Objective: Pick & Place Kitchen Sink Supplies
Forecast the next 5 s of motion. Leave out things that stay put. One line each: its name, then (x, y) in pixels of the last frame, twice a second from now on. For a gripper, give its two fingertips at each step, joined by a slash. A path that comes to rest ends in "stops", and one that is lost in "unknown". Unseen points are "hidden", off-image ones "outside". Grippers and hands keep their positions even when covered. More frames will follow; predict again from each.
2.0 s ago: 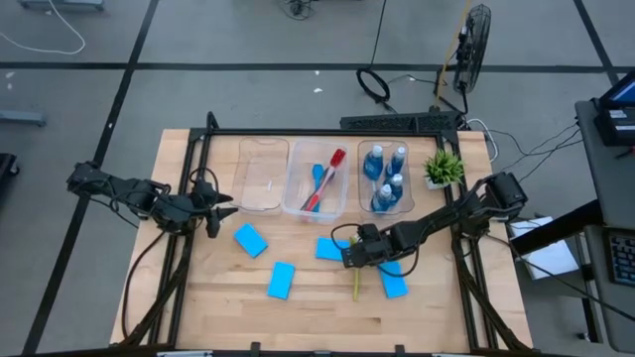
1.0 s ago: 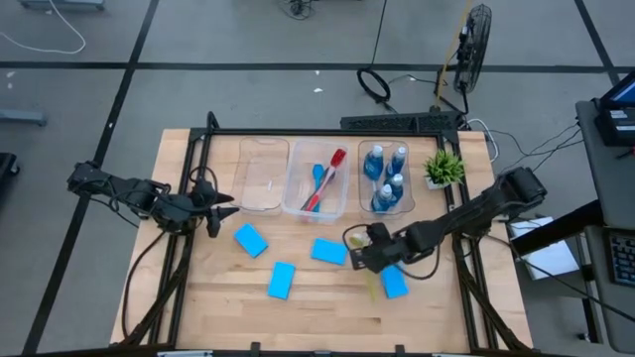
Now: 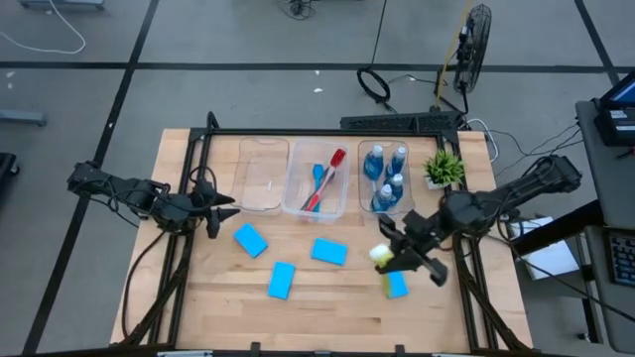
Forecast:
green dish brush: (383, 268) (400, 271) (348, 213) (336, 178) (319, 157) (315, 163) (316, 173) (316, 176) (315, 180) (311, 185) (307, 187)
robot's right gripper: (379, 270)/(378, 269) (395, 276)/(394, 275) (343, 209)/(343, 208) (331, 172)/(332, 172) (314, 151)/(314, 150) (310, 155)/(311, 154) (311, 167)/(312, 167) (313, 170)/(315, 169) (311, 172)/(313, 171) (306, 172)/(311, 169) (302, 162)/(307, 154)

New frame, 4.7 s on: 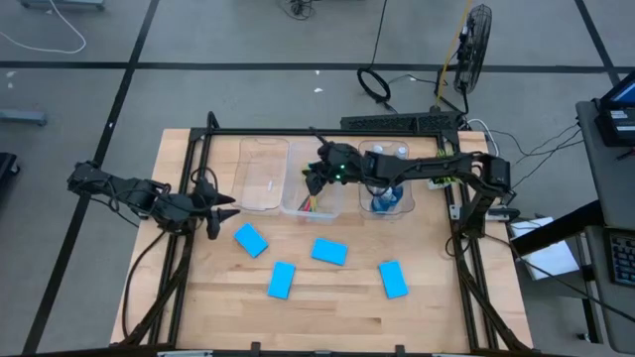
blue sponge: (250, 240) (250, 240) (250, 240) (250, 240) (250, 240) (250, 240) (251, 241) (254, 244) (257, 248) (260, 252) (264, 257)
robot's left gripper: (237, 201)/(240, 211) (240, 222)/(243, 231) (235, 241)/(243, 243) (244, 246)/(254, 244) (244, 246)/(254, 243) (244, 245)/(253, 239) (240, 249)/(250, 243) (243, 254)/(252, 248) (244, 250)/(245, 249) (239, 261)/(239, 261) (254, 256)/(255, 256)
robot's right gripper: (303, 171)/(308, 166) (312, 158)/(316, 149) (345, 168)/(347, 157) (379, 178)/(380, 167) (404, 203)/(402, 193) (412, 205)/(409, 197) (413, 209)/(409, 201) stops

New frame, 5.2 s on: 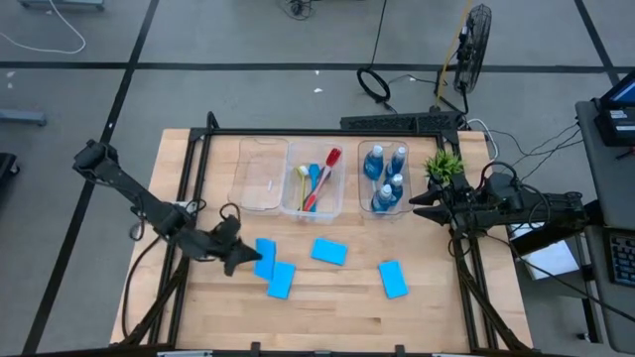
blue sponge: (265, 259) (229, 253) (242, 233) (250, 173) (242, 144) (248, 135) (257, 146) (262, 161) (265, 171) stops
robot's left gripper: (262, 257)/(262, 257) (238, 247)/(238, 247) (246, 230)/(246, 230) (248, 176)/(248, 176) (236, 141)/(236, 141) (246, 136)/(246, 136) (249, 145)/(249, 145) (257, 164)/(257, 164) (258, 170)/(258, 170) (256, 171)/(261, 172) (245, 166)/(258, 168)

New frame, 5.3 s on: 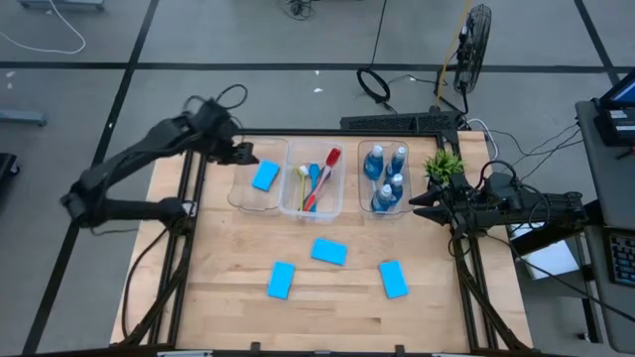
blue sponge: (281, 280) (281, 280) (281, 280) (281, 280) (281, 280) (280, 280) (278, 277) (274, 266) (270, 256) (261, 224) (219, 241)
robot's left gripper: (245, 162)/(258, 162) (253, 178)/(259, 179) (266, 229)/(275, 230) (262, 262)/(277, 264) (263, 265)/(279, 269) (264, 268)/(280, 273) (269, 274)/(278, 277) (271, 274)/(272, 274) (270, 248)/(270, 248) (264, 213)/(264, 213) (228, 228)/(228, 229)

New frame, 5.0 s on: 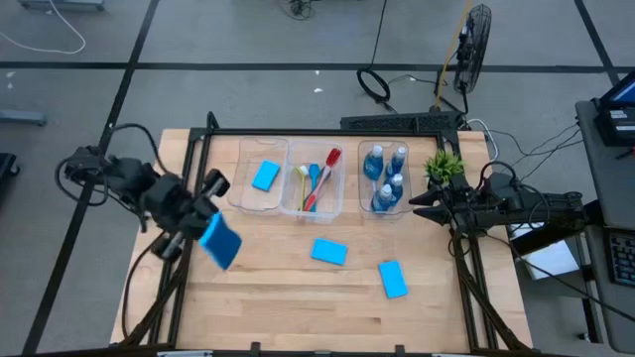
blue sponge: (219, 241) (233, 207) (246, 174) (257, 146) (259, 153) (261, 163) (261, 172) stops
robot's left gripper: (228, 228)/(228, 229) (242, 218)/(242, 218) (262, 165)/(262, 165) (255, 139)/(255, 139) (255, 146)/(255, 146) (259, 157)/(259, 157) (257, 169)/(257, 169) (255, 168)/(257, 168) (253, 168)/(262, 169) (251, 157)/(266, 156) (258, 132)/(262, 132)

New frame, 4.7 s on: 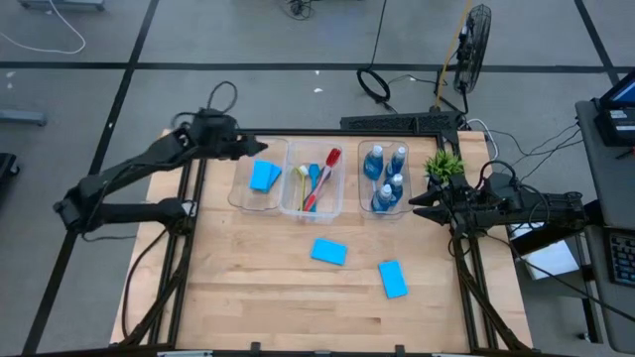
robot's left gripper: (256, 149)/(267, 147) (258, 129)/(258, 130) (262, 145)/(259, 154) (252, 157)/(247, 170) (251, 160)/(246, 173) stops
robot's right gripper: (413, 210)/(409, 203) (411, 210)/(408, 202) (399, 213)/(396, 205) (401, 235)/(399, 226) (413, 261)/(415, 253) (409, 278)/(416, 267) (397, 278)/(407, 271) (395, 276)/(405, 269) (401, 267)/(413, 261) (407, 262)/(413, 259) (406, 264)/(406, 264)

